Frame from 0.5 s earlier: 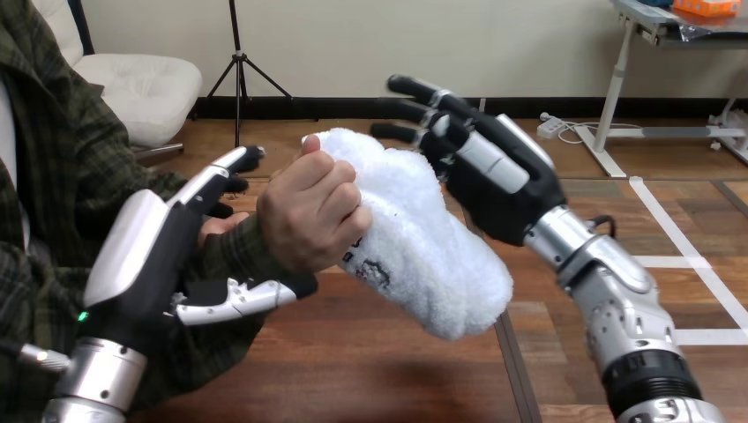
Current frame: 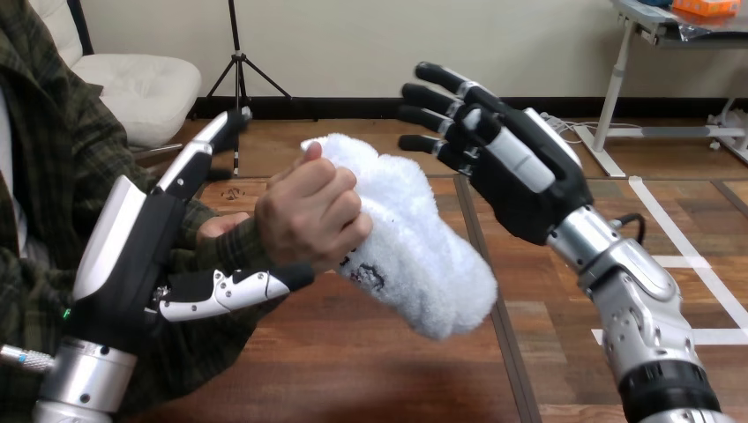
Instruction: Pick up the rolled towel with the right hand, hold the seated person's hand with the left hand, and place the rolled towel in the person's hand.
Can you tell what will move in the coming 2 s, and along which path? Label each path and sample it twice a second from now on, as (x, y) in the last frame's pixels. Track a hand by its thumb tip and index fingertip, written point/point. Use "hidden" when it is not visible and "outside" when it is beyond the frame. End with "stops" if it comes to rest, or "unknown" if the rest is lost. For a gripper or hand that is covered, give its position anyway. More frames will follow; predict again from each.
rolled white towel: (396, 235) (379, 241) (352, 239) (333, 235) (325, 234)
left robot hand: (310, 275)/(247, 115) (305, 287)/(243, 96) (278, 308)/(238, 104) (265, 333)/(240, 131) (267, 345)/(247, 153)
right robot hand: (469, 116)/(417, 69) (486, 116)/(432, 79) (502, 157)/(443, 110) (515, 200)/(452, 134) (521, 220)/(457, 144)
human hand on the right: (316, 145)/(332, 171) (331, 172)/(345, 195) (330, 194)/(343, 215) (317, 197)/(328, 216) (306, 194)/(318, 214)

